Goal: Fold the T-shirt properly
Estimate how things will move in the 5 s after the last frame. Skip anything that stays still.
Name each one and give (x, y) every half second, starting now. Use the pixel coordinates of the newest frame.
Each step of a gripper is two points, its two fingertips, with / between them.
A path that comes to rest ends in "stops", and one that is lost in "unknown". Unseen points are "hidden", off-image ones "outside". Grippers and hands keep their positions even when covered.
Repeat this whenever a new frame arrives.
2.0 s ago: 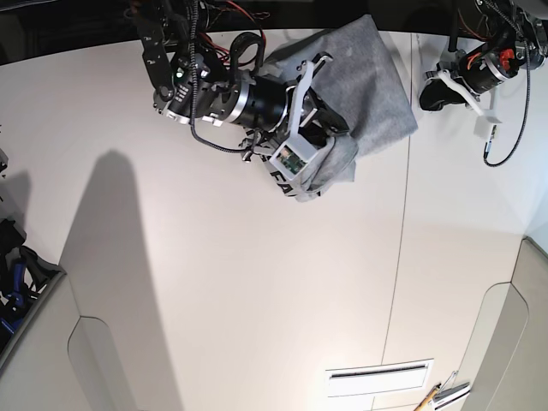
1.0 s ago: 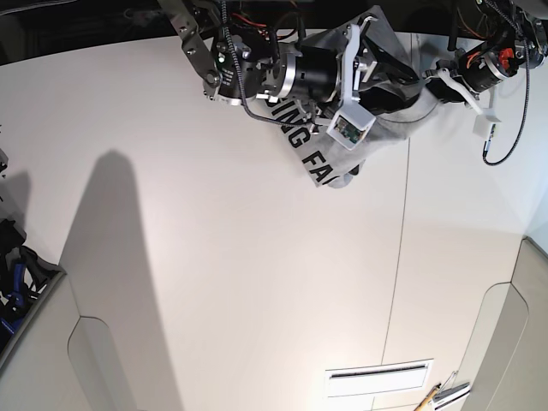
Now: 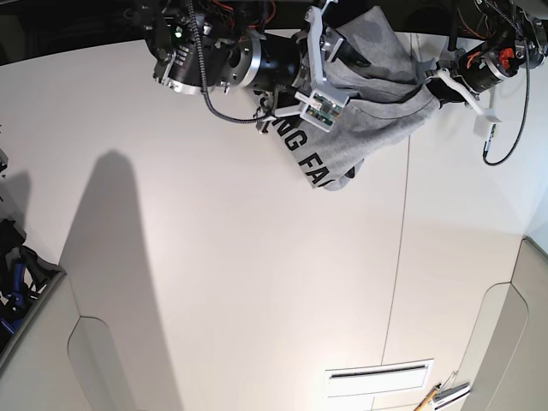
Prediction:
grey T-shirt with black lettering: (346, 98) (346, 98) (346, 98) (346, 98) (346, 98) (346, 98) (346, 98) (345, 97) (345, 97) (315, 124) (278, 159)
robot's left gripper: (420, 105)/(419, 105) (420, 105)/(419, 105) (420, 105)/(419, 105) (420, 106)/(419, 105) (420, 106)/(419, 105) (420, 106)/(419, 106) (420, 106)/(419, 106) (421, 113)/(420, 113) (476, 146)/(475, 146) (464, 145)/(463, 145) (464, 144)/(463, 144)
robot's right gripper: (357, 74)/(337, 104) (345, 49)/(323, 83) (340, 39)/(321, 70) (350, 70)/(350, 70) (348, 56)/(331, 84) (340, 70)/(339, 72) (377, 41)/(376, 43) (391, 42)/(384, 63) (367, 147)/(367, 147) (367, 106)/(367, 106) (332, 123)/(332, 123)

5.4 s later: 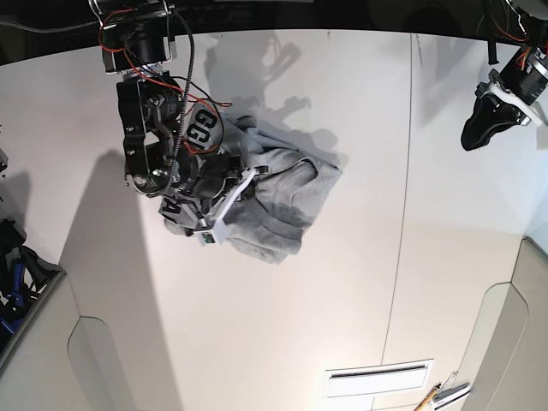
grey T-shirt with black lettering: (248, 187) (206, 178) (164, 170) (145, 169) (136, 180) (113, 174) (95, 158) (85, 144) stops
robot's left gripper: (464, 145)/(464, 145) (464, 145)/(464, 145) (464, 145)/(464, 145) (465, 145)/(464, 145) (465, 146)/(464, 145) (465, 146)/(464, 145) (465, 146)/(464, 145) (465, 146)/(464, 146) (481, 105)/(480, 105) outside outside
robot's right gripper: (229, 183)/(229, 183) (132, 233)/(132, 233) (149, 210)/(149, 210) (134, 176)/(134, 177) (117, 170)/(117, 170) (101, 152)/(101, 152) (83, 140)/(83, 140) (58, 189)/(58, 189) (79, 142)/(79, 142) outside outside

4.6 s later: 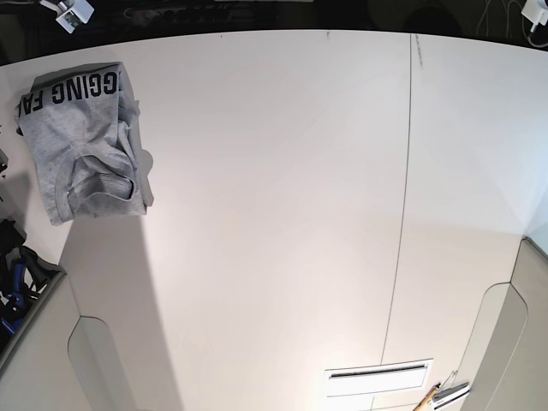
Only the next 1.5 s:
robot's left gripper: outside outside outside (355, 18)/(355, 18)
robot's right gripper: outside outside outside (208, 6)/(208, 6)

